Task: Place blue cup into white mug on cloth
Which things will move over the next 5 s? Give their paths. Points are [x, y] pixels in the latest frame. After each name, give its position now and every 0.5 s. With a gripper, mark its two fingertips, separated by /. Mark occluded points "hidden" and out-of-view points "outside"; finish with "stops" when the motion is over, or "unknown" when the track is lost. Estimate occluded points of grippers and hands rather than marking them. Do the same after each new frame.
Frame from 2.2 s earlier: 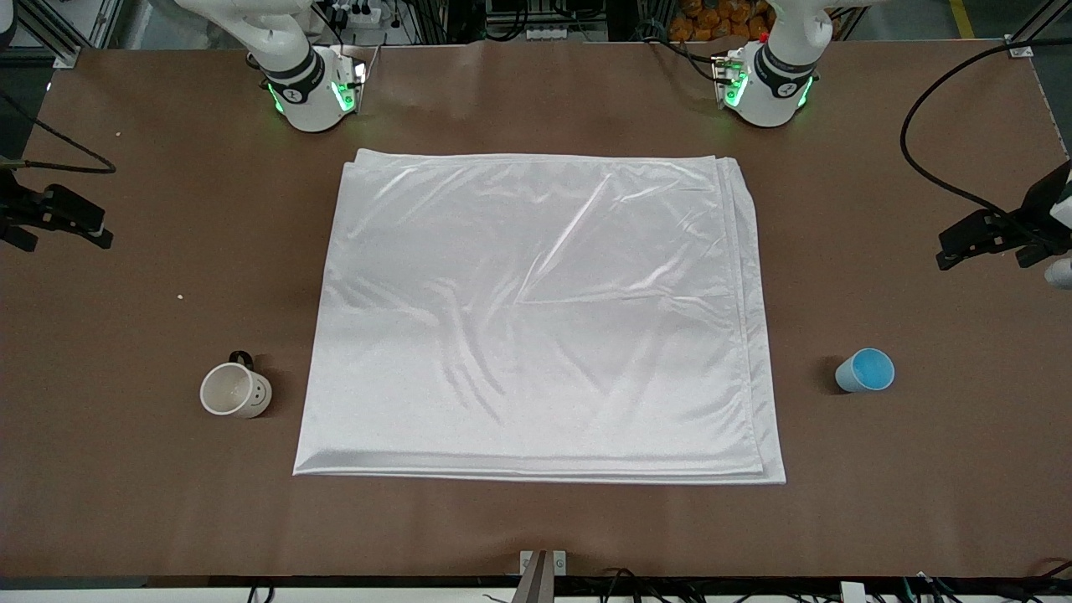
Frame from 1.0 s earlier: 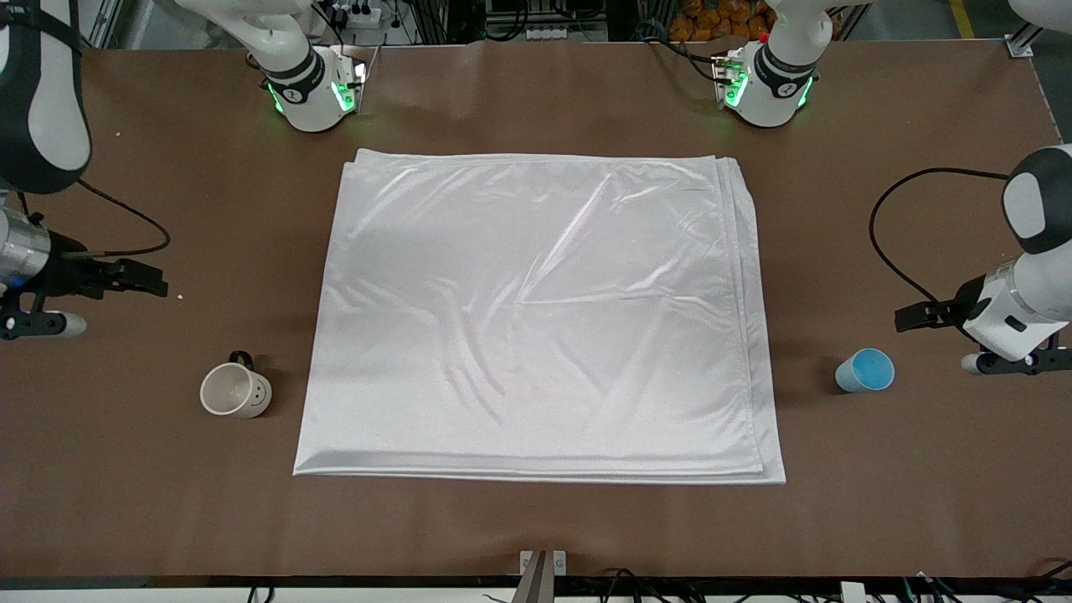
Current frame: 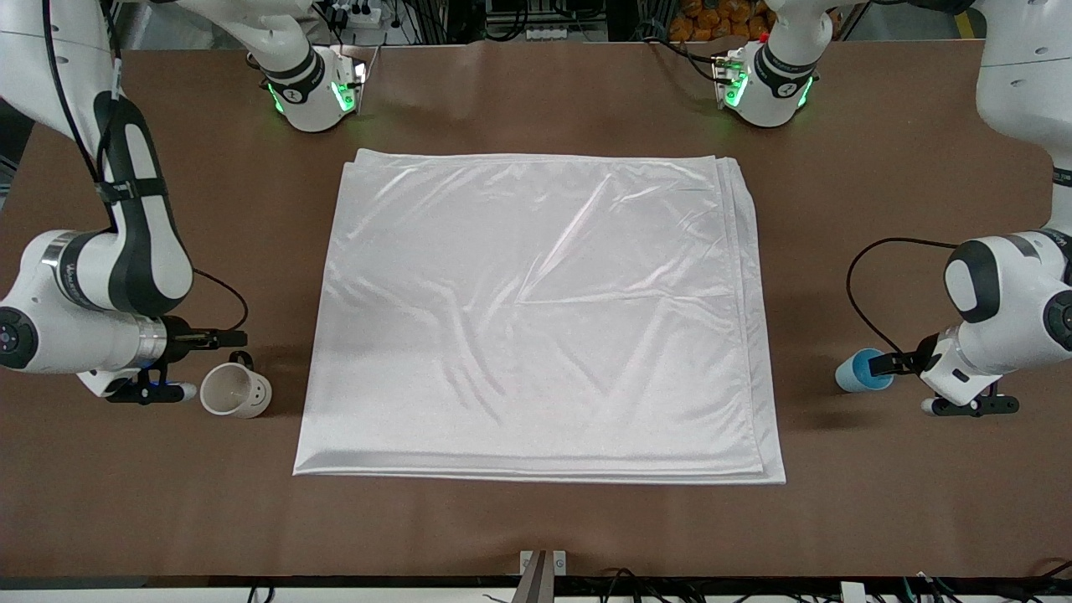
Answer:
white mug: [236, 389] [236, 390] [236, 391] [236, 394] [236, 400] [239, 406] [245, 411] [302, 407] [397, 379] [460, 348] [495, 322]
blue cup: [866, 370] [869, 373] [873, 376] [880, 376] [882, 371] [880, 362] [873, 349] [840, 333] [782, 299] [735, 274] [704, 262]
robot's left gripper: [875, 372]/[923, 370] [875, 372]/[907, 371] [892, 376]/[894, 376] [901, 382]/[903, 383] [904, 372]/[906, 372] [910, 366]/[912, 366] [903, 357]/[904, 357] [872, 342]/[874, 342] [805, 305]/[807, 305] [766, 276]/[768, 276] [726, 264]/[728, 264]
robot's right gripper: [198, 339]/[243, 339] [209, 353]/[253, 352] [215, 360]/[258, 360] [217, 368]/[260, 368] [219, 374]/[260, 374] [240, 375]/[249, 375] [246, 377]/[255, 377] [287, 377]/[297, 376] [406, 343]/[416, 343] [469, 314]/[478, 314] [500, 293]/[509, 294]

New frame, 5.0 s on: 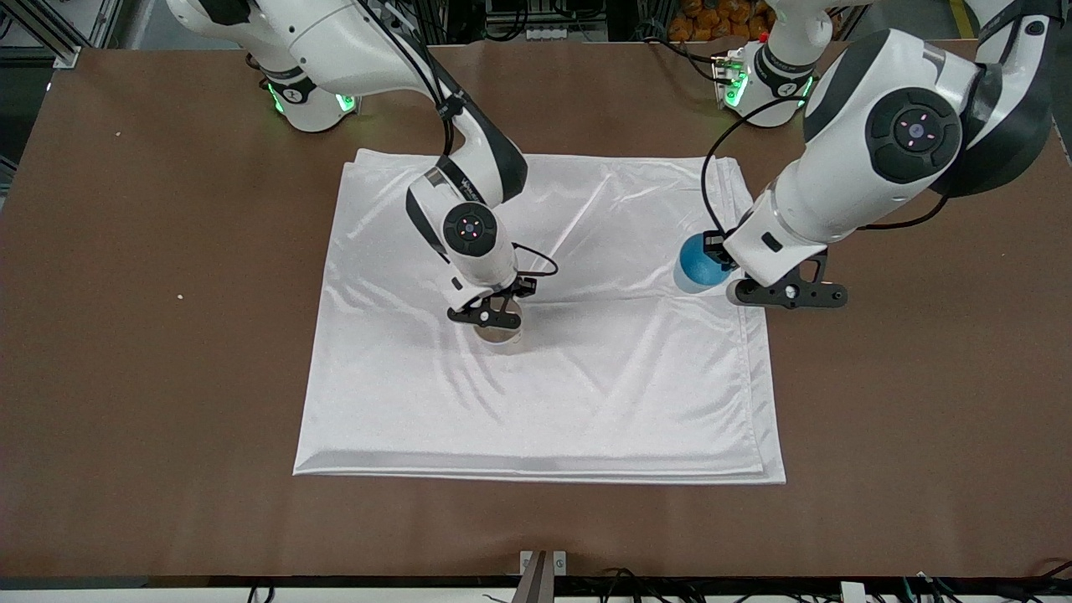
blue cup: [703, 261] [695, 264] [686, 267] [676, 268] [654, 262] [598, 265] [535, 278] [520, 286] [519, 290] stops
robot's left gripper: [725, 264]/[727, 264] [702, 273]/[703, 273] [699, 272]/[701, 272] [699, 272]/[701, 272] [683, 264]/[685, 264] [617, 264]/[619, 264] [545, 276]/[547, 276] [534, 289]/[536, 289] [527, 298]/[528, 298] [514, 301]/[550, 301] [623, 295]/[683, 283]
robot's right gripper: [500, 293]/[510, 294] [515, 287]/[524, 288] [507, 286]/[532, 289] [502, 279]/[545, 286] [490, 259]/[537, 264] [419, 288]/[469, 289] [324, 325]/[373, 323] [254, 341]/[303, 338] [177, 332]/[232, 327] [152, 316]/[209, 312] [152, 316]/[209, 312]

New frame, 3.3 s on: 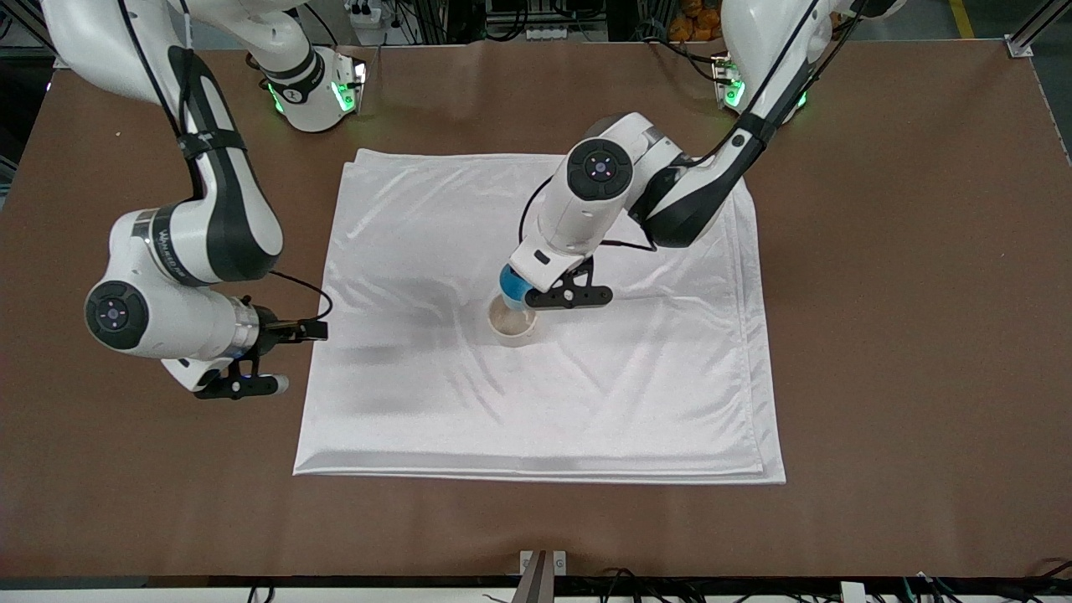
blue cup: [521, 285] [520, 289] [519, 293] [518, 297] [516, 301] [515, 305] [514, 308] stops
robot's left gripper: [539, 283]/[541, 283] [528, 298]/[530, 298] [517, 299]/[538, 299] [557, 298]/[613, 292] [713, 286]/[777, 271] [831, 294]/[897, 280] [867, 302]/[929, 286] [905, 297]/[969, 284] [909, 295]/[973, 283] [915, 294]/[980, 282] [917, 291]/[983, 279]
robot's right gripper: [270, 338]/[318, 335] [214, 342]/[267, 338] [152, 316]/[209, 312] [152, 316]/[209, 312] [152, 316]/[209, 312] [152, 316]/[209, 312] [150, 313]/[207, 309] [151, 313]/[207, 309] [85, 271]/[150, 268] [85, 258]/[150, 255] [84, 259]/[149, 255]

